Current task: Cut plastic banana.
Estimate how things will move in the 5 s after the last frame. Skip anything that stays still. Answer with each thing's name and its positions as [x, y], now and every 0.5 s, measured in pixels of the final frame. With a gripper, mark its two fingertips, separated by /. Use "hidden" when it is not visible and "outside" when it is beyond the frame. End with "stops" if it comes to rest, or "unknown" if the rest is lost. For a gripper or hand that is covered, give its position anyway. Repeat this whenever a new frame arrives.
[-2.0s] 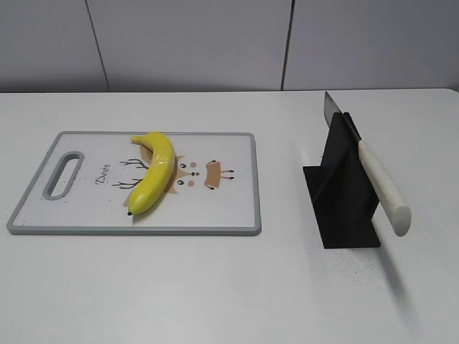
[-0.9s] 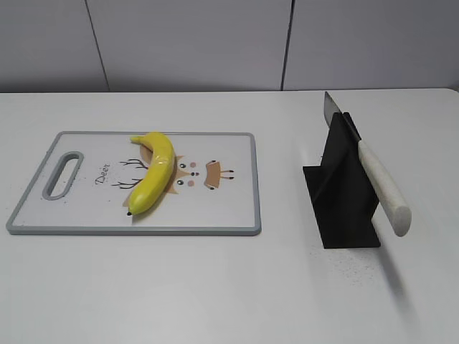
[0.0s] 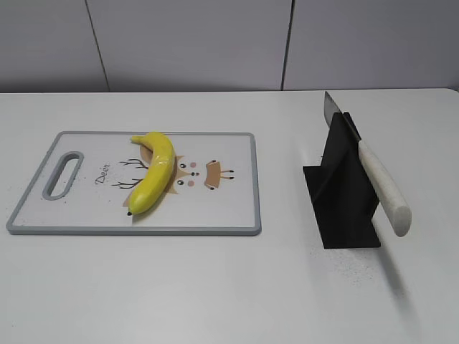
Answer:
white-handled kitchen knife: [365, 159] [365, 159] [365, 159] [365, 159] [365, 159] [365, 159] [366, 160] [362, 120] [359, 79] [329, 70] [276, 83]
robot's right gripper: outside outside outside [403, 182]/[441, 178] [375, 192]/[411, 188] [371, 206]/[399, 203] [373, 208]/[389, 207] [390, 177]/[407, 176] [388, 107]/[404, 105] [378, 97]/[388, 90] [315, 71]/[321, 64]

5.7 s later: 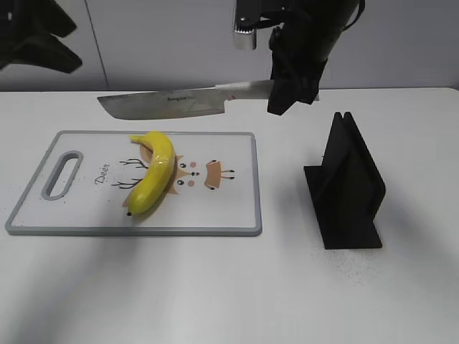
white-handled kitchen knife: [204, 100] [189, 116] [184, 115] [184, 125] [184, 135] [184, 145] [181, 138] [180, 128] [181, 111] [183, 94] [209, 67]
robot's left gripper: [67, 34]/[69, 75] [105, 98]/[102, 128] [116, 111]/[115, 129] [117, 122]/[117, 123] [125, 156]/[125, 156] [129, 160]/[129, 161] [129, 159]/[129, 159] [121, 135]/[121, 135] [125, 115]/[125, 136] [111, 56]/[121, 88] [18, 27]/[51, 49]
robot's right gripper: [277, 107]/[276, 98] [260, 122]/[259, 114] [255, 122]/[254, 113] [250, 118]/[250, 109] [246, 152]/[245, 144] [247, 158]/[247, 150] [248, 159]/[247, 151] [246, 130]/[245, 122] [246, 119]/[246, 111] [253, 113]/[252, 105] [265, 94]/[269, 87]

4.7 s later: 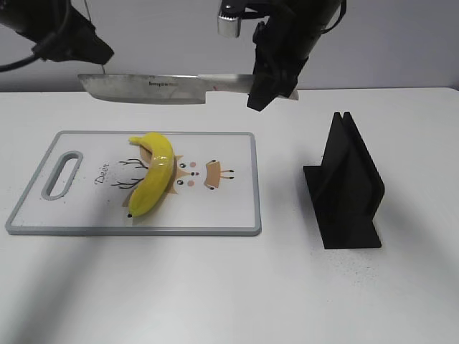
white-handled kitchen knife: [184, 87] [228, 53] [289, 11] [323, 26] [361, 94] [391, 125] [395, 137] [386, 137] [384, 136] [379, 131] [373, 141]
robot's left gripper: [88, 36]/[105, 66] outside/[24, 55] outside outside outside stops
robot's right gripper: [256, 104]/[257, 95] [270, 82]/[277, 77] [295, 26]/[308, 24] [339, 57]/[354, 57] [378, 144]/[394, 144] [403, 189]/[420, 189] [404, 171]/[422, 173] [380, 180]/[396, 181] [385, 174]/[401, 176] [378, 173]/[394, 174] [372, 182]/[387, 182]

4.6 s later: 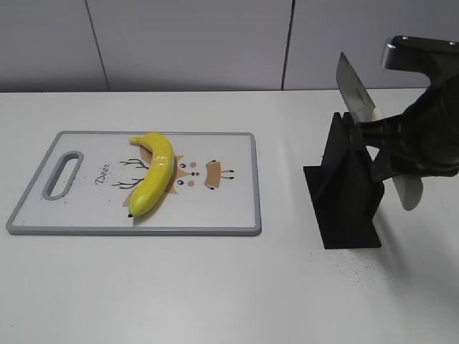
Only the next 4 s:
white-handled kitchen knife: [379, 130] [372, 143] [370, 151] [368, 153] [365, 155] stops
robot's right gripper: [378, 169]/[394, 170] [371, 184]/[387, 185] [366, 187]/[391, 188] [358, 170]/[414, 169] [419, 192]/outside outside outside outside outside

